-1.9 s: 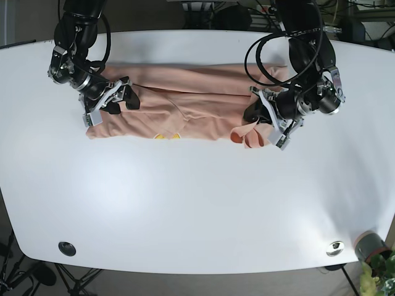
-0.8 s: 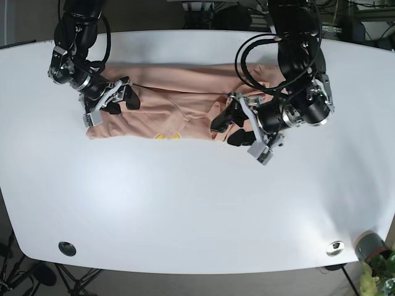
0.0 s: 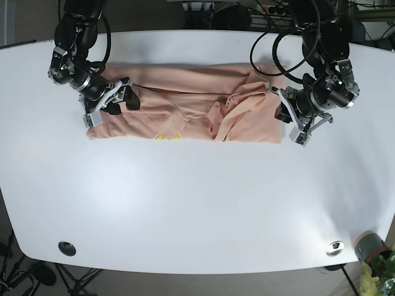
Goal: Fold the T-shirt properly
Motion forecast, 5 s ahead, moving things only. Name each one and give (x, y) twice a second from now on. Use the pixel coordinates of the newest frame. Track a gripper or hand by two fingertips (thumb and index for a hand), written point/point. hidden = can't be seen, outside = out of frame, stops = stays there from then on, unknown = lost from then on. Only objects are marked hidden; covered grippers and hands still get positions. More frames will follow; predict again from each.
robot's left gripper: (283, 122)/(279, 120) (261, 105)/(258, 103) (223, 99)/(220, 95) (197, 104)/(195, 100) (217, 95)/(215, 90) (245, 85)/(242, 80) (278, 103)/(275, 99) (282, 123)/(279, 119) (280, 140)/(276, 136) (279, 127)/(268, 119) (282, 124)/(272, 117)

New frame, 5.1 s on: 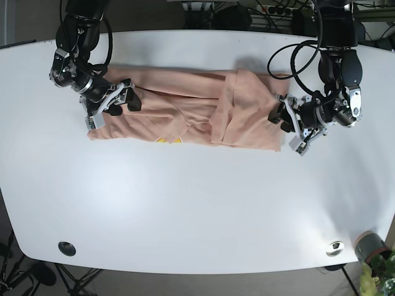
pink T-shirt with yellow emoji print: (191, 107) (191, 107) (191, 107) (191, 107) (194, 108) (180, 114) (182, 116) (192, 116) (202, 115) (206, 115) (206, 115)
robot's left gripper: (282, 129)/(271, 122) (283, 132)/(272, 124) (279, 126)/(268, 118) (276, 120)/(265, 114) (277, 114)/(266, 108) (235, 114)/(225, 107) (214, 120)/(204, 112) (213, 120)/(203, 112) (213, 120)/(203, 112) (218, 131)/(208, 122) (231, 117)/(228, 115)
robot's right gripper: (137, 110)/(120, 113) (100, 132)/(82, 130) (99, 117)/(82, 111) (133, 110)/(115, 107) (125, 109)/(123, 109) (105, 129)/(102, 129) (139, 127)/(136, 128) (181, 124)/(179, 126) (207, 116)/(205, 118) (208, 122)/(206, 124) (209, 121)/(207, 123)

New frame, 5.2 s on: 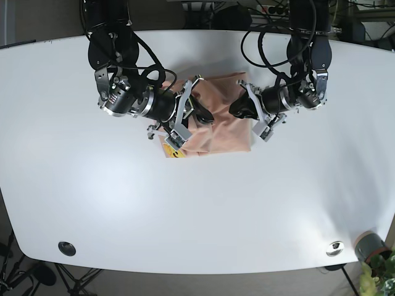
pink T-shirt with yellow emoji print: (206, 115) (207, 115) (207, 115) (207, 115) (208, 115) (210, 115) (211, 115) (211, 115) (212, 115) (213, 115) (215, 115)
robot's left gripper: (236, 119)/(233, 117) (231, 120)/(229, 119) (231, 120)/(229, 119) (233, 119)/(231, 118) (233, 119)/(231, 118) (234, 119)/(232, 118) (241, 122)/(239, 121) (259, 142)/(257, 141) (311, 143)/(309, 142) (312, 135)/(309, 133) (311, 129)/(309, 128)
robot's right gripper: (209, 121)/(207, 123) (218, 123)/(216, 124) (227, 119)/(225, 120) (239, 113)/(230, 122) (250, 108)/(228, 127) (220, 120)/(195, 135) (217, 98)/(194, 111) (238, 85)/(217, 101) (254, 79)/(235, 99) (220, 103)/(211, 110) (245, 119)/(237, 125)

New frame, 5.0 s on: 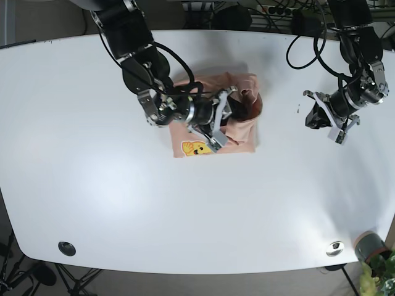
pink T-shirt with yellow emoji print: (215, 115) (217, 113) (217, 113) (217, 113) (221, 115) (243, 135) (252, 133) (254, 133) (256, 133) (255, 132) (266, 123)
robot's left gripper: (311, 129)/(309, 128) (311, 127)/(308, 126) (273, 130)/(268, 126) (220, 116)/(213, 107) (235, 110)/(228, 102) (261, 128)/(255, 120) (270, 127)/(263, 119) (294, 125)/(285, 120) (302, 119)/(293, 116) (289, 149)/(281, 145) (299, 173)/(291, 168)
robot's right gripper: (245, 119)/(237, 125) (275, 142)/(267, 149) (216, 151)/(207, 155) (184, 158)/(180, 160) (171, 149)/(167, 150) (179, 128)/(175, 130) (190, 161)/(185, 164) (220, 186)/(215, 187) (222, 166)/(218, 168) (203, 147)/(199, 148) (234, 111)/(230, 114)

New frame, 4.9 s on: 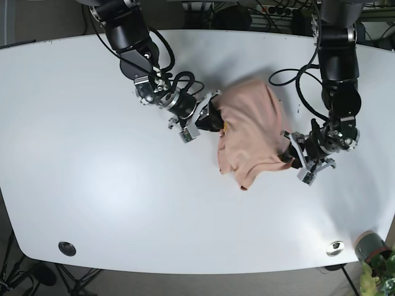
pink T-shirt with yellow emoji print: (254, 131) (296, 101) (299, 94) (299, 94) (299, 94) (297, 96) (285, 110) (285, 120) (285, 120) (285, 117) (292, 122)
robot's left gripper: (293, 167)/(285, 162) (297, 173)/(289, 166) (306, 154)/(287, 144) (344, 109)/(324, 106) (352, 80)/(341, 80) (335, 87)/(332, 87) (316, 130)/(313, 129) (331, 158)/(320, 155) (302, 155)/(283, 143) (288, 133)/(270, 123) (292, 126)/(276, 119)
robot's right gripper: (219, 122)/(215, 124) (267, 96)/(263, 99) (252, 114)/(248, 118) (246, 109)/(242, 113) (253, 99)/(250, 103) (248, 106)/(244, 110) (250, 96)/(246, 99) (266, 91)/(262, 95) (247, 105)/(243, 108) (226, 116)/(222, 119) (226, 118)/(222, 120)

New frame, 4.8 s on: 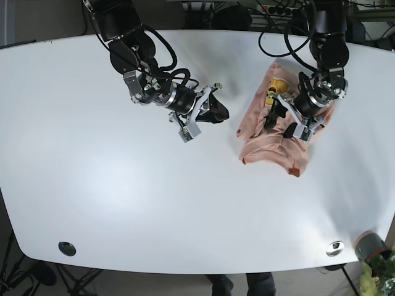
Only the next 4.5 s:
pink T-shirt with yellow emoji print: (285, 121) (306, 123) (362, 110) (386, 101) (389, 107) (389, 109) (389, 109) (389, 109) (388, 110) (384, 115)
human hand: outside outside (316, 294)/(320, 286) (349, 256)/(352, 245) (350, 261)/(360, 243) (369, 239)/(373, 224) (394, 208)/(389, 198) (393, 176)/(390, 158) (386, 149)/(386, 126) (359, 141)/(370, 129)
robot's left gripper: (289, 127)/(273, 119) (323, 128)/(308, 122) (377, 114)/(362, 109) outside/(386, 104) (386, 145)/(370, 139) (336, 151)/(317, 147) (300, 133)/(279, 130) (281, 83)/(260, 78) (277, 40)/(256, 36) outside
robot's right gripper: (225, 118)/(221, 120) (227, 118)/(222, 120) (228, 119)/(224, 122) (229, 121)/(225, 123) (214, 124)/(209, 127) (161, 146)/(156, 149) (116, 131)/(111, 132) (109, 92)/(104, 93) (110, 43)/(105, 44) (117, 7)/(112, 9)

